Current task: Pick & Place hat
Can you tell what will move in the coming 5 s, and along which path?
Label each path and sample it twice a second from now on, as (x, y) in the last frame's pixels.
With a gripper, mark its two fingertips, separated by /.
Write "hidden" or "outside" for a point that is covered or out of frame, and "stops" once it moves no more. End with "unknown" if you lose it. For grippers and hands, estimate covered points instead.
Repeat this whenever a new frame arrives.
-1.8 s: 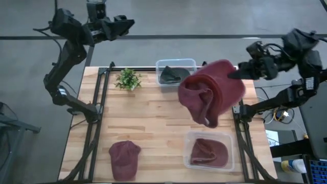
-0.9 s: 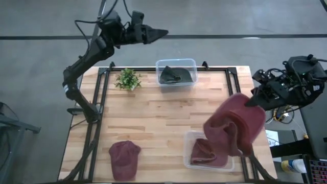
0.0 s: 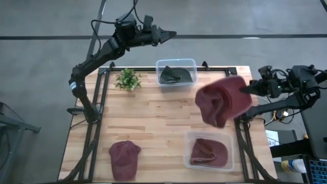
folded maroon cap: (223, 100) (220, 93) (226, 123) (263, 159) (239, 166) (196, 157) (198, 157) (206, 165) (203, 163) (202, 152) (202, 154)
robot's right gripper: (237, 91)/(237, 91) (237, 84)/(237, 84) (235, 103)/(235, 103) (252, 132)/(252, 132) (243, 151)/(243, 151) (208, 140)/(208, 140) (218, 149)/(218, 149) (228, 158)/(227, 158) (222, 155)/(222, 155) (220, 147)/(220, 147) (218, 146)/(218, 146)

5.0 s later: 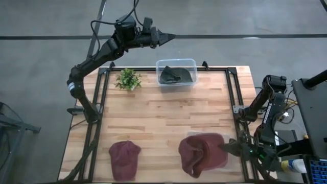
folded maroon cap: (202, 154) (206, 151) (210, 149) (213, 147) (212, 147) (214, 148) (216, 150) (218, 151) (210, 150) (199, 149) (199, 149)
clear plastic bin: (209, 151) (210, 151) (212, 150) (213, 150) (213, 150) (212, 150) (213, 150) (213, 150) (206, 149) (197, 149) (197, 149)
robot's left gripper: (174, 37)/(174, 36) (174, 39)/(175, 38) (174, 38)/(175, 37) (174, 38)/(175, 37) (174, 38)/(175, 37) (174, 38)/(175, 37) (174, 37)/(175, 37) (174, 38)/(175, 37) (174, 38)/(175, 37) (175, 42)/(175, 41) (169, 69)/(168, 69)
robot's right gripper: (218, 146)/(218, 146) (222, 138)/(222, 138) (229, 132)/(229, 132) (228, 137)/(228, 137) (227, 137)/(226, 137) (233, 151)/(232, 151) (247, 164)/(249, 163) (238, 157)/(238, 156) (236, 156)/(236, 155) (231, 145)/(229, 145) (227, 127)/(224, 125)

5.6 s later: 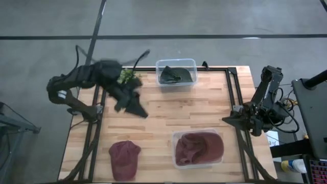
robot's left gripper: (147, 115)/(146, 117) (133, 155)/(135, 157) outside outside outside outside outside outside outside outside outside
robot's right gripper: (225, 121)/(222, 120) (230, 131)/(225, 129) (230, 131)/(225, 129) (230, 131)/(225, 129) (230, 131)/(225, 129) (230, 131)/(225, 129) (230, 131)/(225, 128) (230, 130)/(225, 128) (232, 127)/(227, 125) (232, 126)/(227, 124) (230, 123)/(226, 122)

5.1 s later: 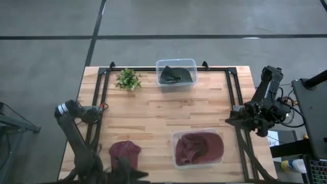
robot's left gripper: (149, 177)/outside (137, 156)/(138, 163) (131, 147)/(130, 153) (128, 149)/(133, 157) (124, 163)/(125, 174) (127, 182)/outside (125, 178)/outside (122, 179)/outside (115, 177)/outside (119, 176)/outside (121, 169)/(123, 177)

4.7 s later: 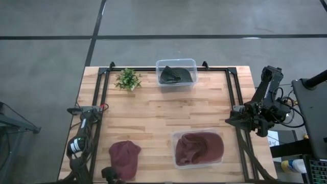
maroon baseball cap: (125, 160) (123, 151) (121, 147) (124, 144) (135, 144) (137, 136) (143, 126) (148, 114) (149, 105) (150, 103) (150, 101)
robot's left gripper: (120, 174)/(122, 183) (120, 164)/(123, 172) (116, 160)/(116, 161) (114, 162)/(114, 163) (118, 157)/(118, 157) (114, 145)/(114, 145) (116, 133)/(116, 133) (123, 130)/(123, 130) (121, 118)/(121, 118) (118, 114)/(118, 114) (120, 115)/(120, 115)

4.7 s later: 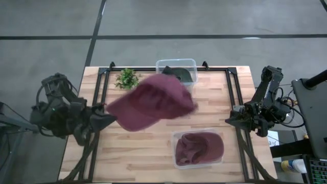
maroon baseball cap: (152, 102) (149, 101) (131, 83) (33, 64) (5, 43) (57, 41) (80, 54) (115, 62) (128, 68) (135, 70) (146, 75)
robot's left gripper: (117, 117)/(117, 117) (121, 115)/(121, 115) (101, 102)/(101, 102) (55, 96)/(55, 97) (49, 78)/(49, 78) (71, 83)/(70, 83) (89, 92)/(89, 93) (108, 95)/(108, 95) (116, 101)/(115, 101) (119, 101)/(119, 102) (125, 104)/(125, 104)
robot's right gripper: (230, 124)/(225, 122) (230, 124)/(225, 122) (230, 124)/(225, 122) (225, 113)/(222, 112) (223, 105)/(222, 105) (215, 104)/(213, 101) (196, 97)/(193, 86) (164, 107)/(164, 92) (146, 107)/(147, 93) (145, 107)/(145, 93) (143, 101)/(143, 98)

